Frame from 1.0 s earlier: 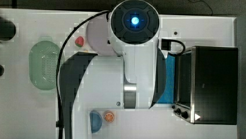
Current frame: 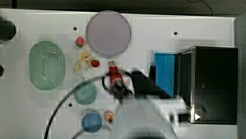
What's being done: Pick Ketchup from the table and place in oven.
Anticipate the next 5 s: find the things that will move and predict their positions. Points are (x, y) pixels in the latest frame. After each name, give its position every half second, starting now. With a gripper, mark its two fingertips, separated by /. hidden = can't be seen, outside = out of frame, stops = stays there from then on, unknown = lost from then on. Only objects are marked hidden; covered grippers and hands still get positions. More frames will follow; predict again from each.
red ketchup bottle: (116, 79) (116, 79) (116, 79) (117, 80) (118, 79) (118, 77) (127, 73) (147, 66) (158, 71) (168, 79) (181, 79)
gripper: (145, 108)/(123, 89) (128, 93)/(108, 88) (127, 85)/(109, 86) (128, 83)/(113, 85) (124, 90)/(110, 92) (122, 85)/(111, 87) (128, 86)/(115, 88) (149, 76)/(134, 78) (159, 83)/(147, 84) (169, 91)/(161, 91) (182, 85)/(173, 85)

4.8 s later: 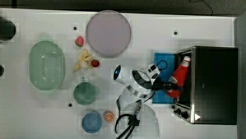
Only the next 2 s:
red ketchup bottle: (179, 78) (184, 79) (188, 79) stops
gripper: (178, 89)/(169, 89) (187, 87)/(177, 86) (187, 85)/(174, 83) (171, 80)/(158, 73) (144, 72)/(129, 58)

